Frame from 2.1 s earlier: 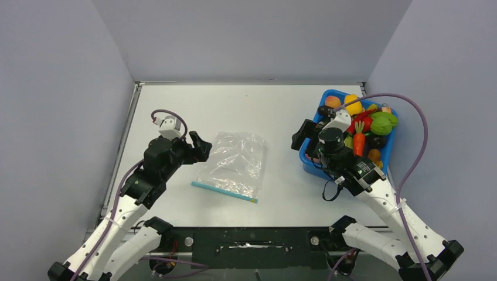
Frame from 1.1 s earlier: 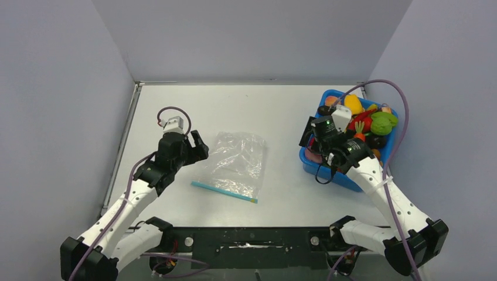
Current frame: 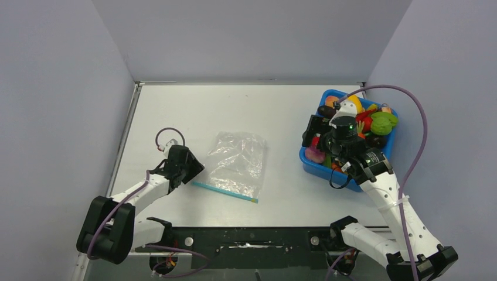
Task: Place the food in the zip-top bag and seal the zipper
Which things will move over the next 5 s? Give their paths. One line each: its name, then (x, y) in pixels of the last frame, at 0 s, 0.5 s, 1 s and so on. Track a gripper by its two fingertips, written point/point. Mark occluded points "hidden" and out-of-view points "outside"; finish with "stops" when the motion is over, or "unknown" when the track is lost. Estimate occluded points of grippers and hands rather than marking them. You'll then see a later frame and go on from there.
clear zip-top bag with blue zipper: (231, 165) (231, 164) (234, 159) (235, 159) (238, 159) (240, 158) (243, 156) (243, 152) (241, 156) (239, 164) (238, 163)
robot's left gripper: (195, 173)/(202, 168) (197, 167)/(197, 167) (202, 153)/(202, 153) (206, 150)/(206, 150) (209, 151)/(209, 151) (209, 153)/(209, 153) (207, 149)/(209, 147) (189, 129)/(198, 125) (211, 146)/(213, 143) (210, 143)/(213, 140) (212, 151)/(213, 149)
robot's right gripper: (305, 135)/(329, 138) (288, 137)/(311, 135) (264, 154)/(284, 142) (232, 179)/(240, 163) (226, 182)/(236, 164) (234, 176)/(240, 168) (240, 168)/(242, 167) (240, 157)/(241, 156) (234, 149)/(235, 148) stops

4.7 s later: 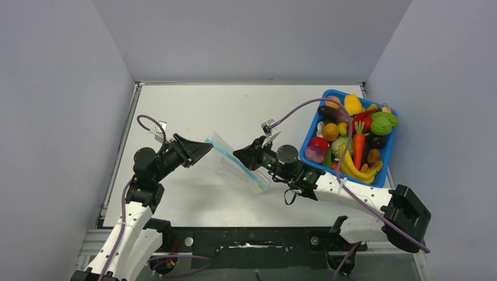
clear zip-top bag with blue zipper: (238, 164) (238, 161) (235, 166) (232, 170) stops
robot's right gripper: (236, 152)/(236, 152) (237, 149)/(237, 149) (232, 152)/(232, 152) (232, 156)/(239, 153) (229, 154)/(238, 148) (226, 162)/(235, 155) (232, 166)/(237, 161) (233, 167)/(240, 160) stops

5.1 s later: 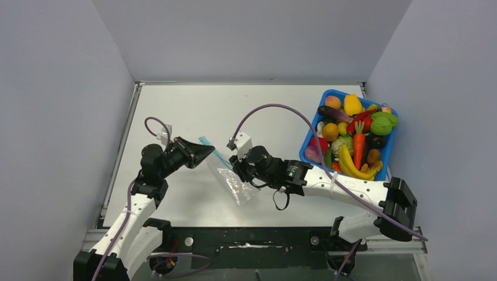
clear zip-top bag with blue zipper: (232, 172) (231, 168) (234, 152) (229, 143) (225, 144) (222, 144) (219, 137) (217, 117) (215, 139) (218, 134) (218, 135)
robot's left gripper: (214, 147)/(214, 147) (213, 149)/(214, 145) (213, 145)/(215, 141) (216, 144)/(218, 141) (214, 143)/(218, 140) (213, 143)/(216, 141) (210, 138)/(210, 138) (197, 110)/(197, 110) (209, 139)/(209, 139) (202, 131)/(202, 131) (196, 128)/(196, 128)
robot's right gripper: (235, 167)/(239, 164) (235, 163)/(235, 163) (237, 153)/(237, 153) (230, 150)/(230, 150) (228, 151)/(228, 151) (226, 151)/(226, 151) (241, 139)/(241, 139) (245, 129)/(245, 129) (227, 138)/(241, 134) (236, 123)/(237, 122) (239, 128)/(242, 127)

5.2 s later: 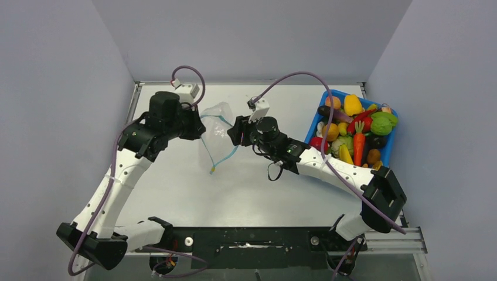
clear zip-top bag with blue zipper: (218, 136) (224, 142) (224, 141) (211, 127) (205, 131) (211, 138) (214, 139) (217, 140) (220, 141) (224, 141) (233, 140)
purple onion: hidden hidden hidden hidden (315, 154) hidden hidden hidden (277, 142) (252, 142) (243, 137)
robot's left gripper: (205, 128)/(205, 128) (211, 132)/(211, 132) (209, 138)/(209, 138) (192, 121)/(192, 121) (191, 127)/(191, 127) (198, 136)/(198, 136) (203, 136)/(203, 136) (213, 137)/(213, 137) (218, 138)/(218, 138) (222, 136)/(222, 136) (226, 132)/(226, 132)
robot's right gripper: (230, 131)/(240, 128) (244, 137)/(261, 130) (279, 144)/(302, 140) (305, 148)/(327, 145) (304, 154)/(321, 149) (307, 154)/(321, 149) (306, 150)/(321, 147) (302, 144)/(317, 142) (274, 140)/(286, 137) (248, 139)/(259, 139) (241, 133)/(252, 135)

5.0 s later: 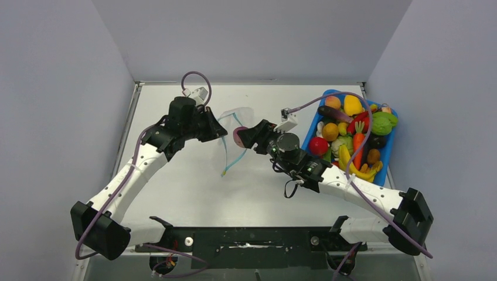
clear zip-top bag with blue zipper: (234, 140) (238, 142) (242, 144) (243, 146) (245, 147) (245, 148) (245, 148) (245, 146) (240, 131) (238, 125) (226, 135)
purple onion: (242, 137) (246, 135) (257, 137) (254, 137) (247, 141) (241, 144) (241, 144) (241, 143) (238, 134) (242, 134) (219, 145)
robot's left gripper: (226, 132)/(226, 132) (234, 133)/(234, 133) (236, 133)/(236, 133) (237, 133)/(237, 133) (237, 133)/(237, 133) (237, 133)/(237, 133) (237, 133)/(237, 133) (237, 133)/(237, 133) (226, 121)/(226, 121) (223, 122)/(223, 122) (213, 124)/(213, 124)
robot's right gripper: (241, 132)/(252, 135) (245, 130)/(255, 135) (255, 132)/(266, 139) (252, 130)/(262, 137) (247, 131)/(263, 139) (259, 133)/(276, 134) (266, 141)/(278, 142) (266, 144)/(266, 144) (266, 122)/(266, 122) (240, 123)/(240, 123) (254, 117)/(254, 117)

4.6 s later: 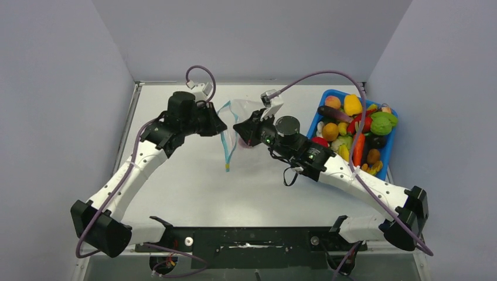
clear zip-top bag with blue zipper: (240, 130) (224, 135) (211, 139) (218, 142) (223, 147) (222, 149) stops
purple onion: (247, 140) (216, 146) (191, 147) (199, 145) stops
robot's left gripper: (226, 127)/(226, 127) (212, 120)/(212, 120) (215, 123)/(215, 123) (218, 136)/(218, 136) (223, 137)/(223, 137) (219, 138)/(219, 138) stops
robot's right gripper: (236, 125)/(236, 125) (254, 119)/(254, 119) (244, 137)/(244, 137) (251, 146)/(253, 146) (274, 138)/(288, 138) (304, 136)/(321, 138) (316, 139)/(334, 143) (316, 141)/(334, 146) (313, 140)/(331, 145) stops

